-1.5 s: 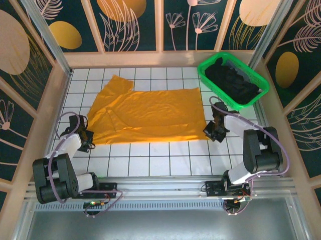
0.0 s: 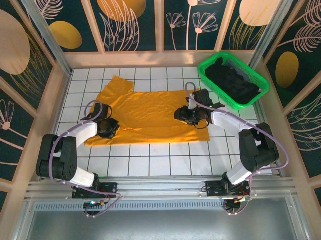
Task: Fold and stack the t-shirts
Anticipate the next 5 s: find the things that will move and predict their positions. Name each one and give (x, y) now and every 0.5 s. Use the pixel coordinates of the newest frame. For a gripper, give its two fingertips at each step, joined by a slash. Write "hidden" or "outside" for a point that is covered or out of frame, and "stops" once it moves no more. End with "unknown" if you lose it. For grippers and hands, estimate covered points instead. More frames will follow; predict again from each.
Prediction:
orange t-shirt: (145, 115) (145, 115) (145, 115) (145, 115) (145, 115) (145, 119) (144, 127) (144, 130) stops
robot's left gripper: (111, 130)/(112, 128) (119, 117)/(120, 117) (124, 116)/(125, 116) (124, 114)/(128, 113) (109, 119)/(112, 116) (104, 133)/(107, 131) (99, 141)/(103, 139) (92, 131)/(98, 126) (102, 85)/(108, 82) (105, 84)/(112, 82) (108, 85)/(113, 84)
robot's right gripper: (173, 117)/(178, 118) (173, 115)/(178, 117) (173, 115)/(178, 117) (173, 116)/(178, 117) (185, 126)/(190, 128) (189, 133)/(194, 135) (188, 151)/(193, 153) (188, 135)/(195, 138) (181, 98)/(188, 101) (182, 93)/(188, 96) (182, 94)/(188, 97)

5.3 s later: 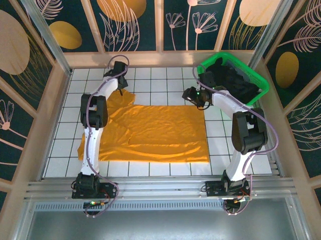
orange t-shirt: (144, 130) (144, 130) (144, 130) (144, 130) (144, 130) (144, 133) (144, 138) (144, 142) stops
robot's left gripper: (111, 85)/(114, 84) (112, 87)/(112, 87) (112, 86)/(113, 85) (112, 85)/(112, 85) (108, 85)/(108, 85) (100, 96)/(100, 96) (89, 121)/(89, 121) (85, 142)/(86, 142) (77, 141)/(77, 140) (81, 148)/(81, 148) (83, 149)/(83, 149)
robot's right gripper: (183, 96)/(190, 99) (196, 97)/(201, 100) (198, 99)/(203, 102) (200, 102)/(200, 102) (201, 102)/(202, 102) (201, 100)/(202, 100) (203, 114)/(203, 115) (205, 127)/(205, 127) (205, 130)/(205, 130) (204, 136)/(207, 137) (203, 133)/(207, 135)

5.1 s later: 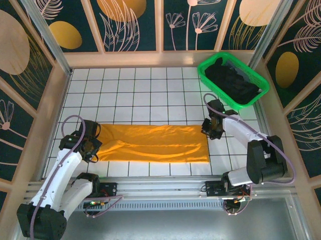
orange t-shirt: (143, 143) (143, 143) (143, 143) (143, 143) (143, 143) (144, 142) (147, 136) (149, 124) stops
robot's left gripper: (84, 149)/(85, 149) (96, 152)/(96, 152) (103, 147)/(114, 140) (81, 128)/(87, 122) (79, 128)/(83, 124) (79, 129)/(80, 129) (81, 127)/(81, 127) (84, 116)/(87, 114) (91, 125)/(95, 121) (98, 135)/(101, 132) (99, 133)/(99, 133)
robot's right gripper: (203, 131)/(206, 133) (201, 128)/(205, 129) (200, 129)/(204, 130) (193, 126)/(196, 128) (191, 127)/(194, 129) (192, 126)/(194, 127) (195, 119)/(197, 120) (194, 102)/(197, 104) (185, 96)/(191, 98) (163, 105)/(168, 106) (164, 106)/(168, 108)

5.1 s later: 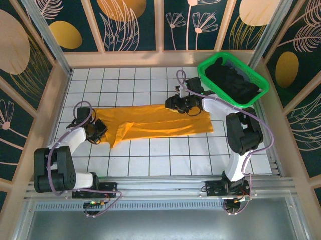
orange t-shirt: (150, 122) (150, 122) (150, 122) (150, 122) (150, 122) (150, 122) (151, 121) (154, 120) (165, 119) (171, 119) (170, 119)
robot's left gripper: (98, 132)/(99, 131) (94, 117)/(95, 116) (91, 118)/(94, 116) (105, 120)/(111, 116) (115, 123)/(120, 120) (124, 131)/(129, 128) (115, 124)/(119, 121) (117, 116)/(120, 113) (152, 86)/(155, 83) (157, 74)/(163, 70) (146, 130)/(153, 129)
robot's right gripper: (164, 106)/(168, 108) (164, 106)/(169, 107) (165, 107)/(170, 109) (166, 107)/(170, 109) (166, 107)/(170, 109) (166, 107)/(170, 109) (189, 106)/(191, 107) (196, 115)/(198, 116) (179, 149)/(183, 151) (178, 142)/(185, 147) (189, 157)/(196, 159)

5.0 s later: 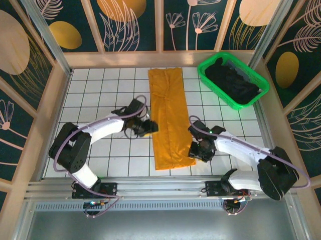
orange t-shirt: (170, 119) (168, 120) (168, 121) (168, 117) (168, 105) (168, 103) (169, 100) (169, 99) (169, 99) (168, 100) (168, 105)
robot's left gripper: (147, 129)/(153, 128) (143, 158)/(151, 158) (142, 165)/(149, 166) (150, 152)/(150, 152) (149, 116)/(149, 116) (148, 106)/(148, 106) (149, 102)/(149, 102) (138, 106)/(147, 102) (146, 127)/(153, 122) (150, 125)/(153, 123) (145, 83)/(145, 82)
robot's right gripper: (189, 157)/(196, 158) (186, 164)/(187, 164) (181, 166)/(181, 166) (179, 157)/(179, 157) (182, 122)/(182, 122) (181, 107)/(181, 107) (181, 100)/(181, 100) (180, 97)/(188, 101) (186, 124)/(194, 129) (185, 125)/(187, 126) (184, 83)/(184, 83)

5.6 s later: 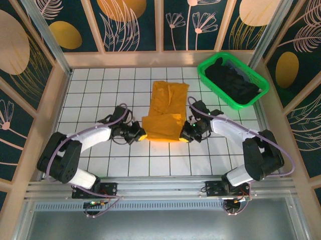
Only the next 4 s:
orange t-shirt: (167, 112) (168, 109) (168, 118) (168, 125) stops
robot's left gripper: (142, 133)/(142, 133) (147, 117)/(147, 116) (144, 142)/(146, 141) (138, 127)/(145, 124) (140, 125)/(146, 123) (143, 125)/(146, 124) (142, 120)/(145, 119) (138, 125)/(144, 123) (145, 124)/(145, 124)
robot's right gripper: (179, 138)/(179, 138) (180, 130)/(180, 130) (185, 151)/(188, 153) (183, 128)/(187, 130) (179, 121)/(183, 123) stops

